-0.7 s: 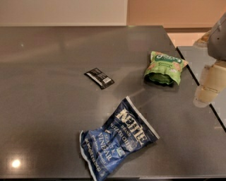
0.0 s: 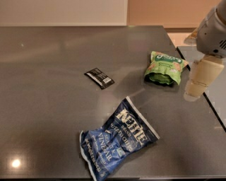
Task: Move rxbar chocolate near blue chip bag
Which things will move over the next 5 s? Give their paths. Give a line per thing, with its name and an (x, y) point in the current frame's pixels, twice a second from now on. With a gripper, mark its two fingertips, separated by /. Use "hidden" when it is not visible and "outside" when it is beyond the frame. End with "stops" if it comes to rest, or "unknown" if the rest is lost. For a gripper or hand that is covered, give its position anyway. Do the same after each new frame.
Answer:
robot gripper: (189, 99)/(185, 42) (171, 93)/(172, 42) (153, 87)/(159, 41) (137, 83)/(147, 42) (125, 82)/(136, 45) (114, 81)/(125, 48) (107, 82)/(118, 51) (102, 84)/(113, 55) (97, 86)/(108, 58) (94, 86)/(104, 61) (91, 88)/(101, 64)

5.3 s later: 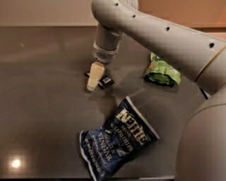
black chocolate rxbar: (99, 78) (99, 78) (99, 78) (99, 79) (99, 80) (103, 79) (108, 78) (108, 86) (105, 95) (101, 101) (100, 106)
robot gripper: (90, 90)/(101, 66) (91, 91)/(102, 68) (92, 91)/(103, 70) (93, 87)/(100, 73) (95, 84)/(99, 76) (100, 83)/(103, 75) (105, 82)/(108, 74) (105, 90)/(108, 82) (102, 100)/(105, 91) (99, 107)/(102, 98) (97, 111)/(100, 101)

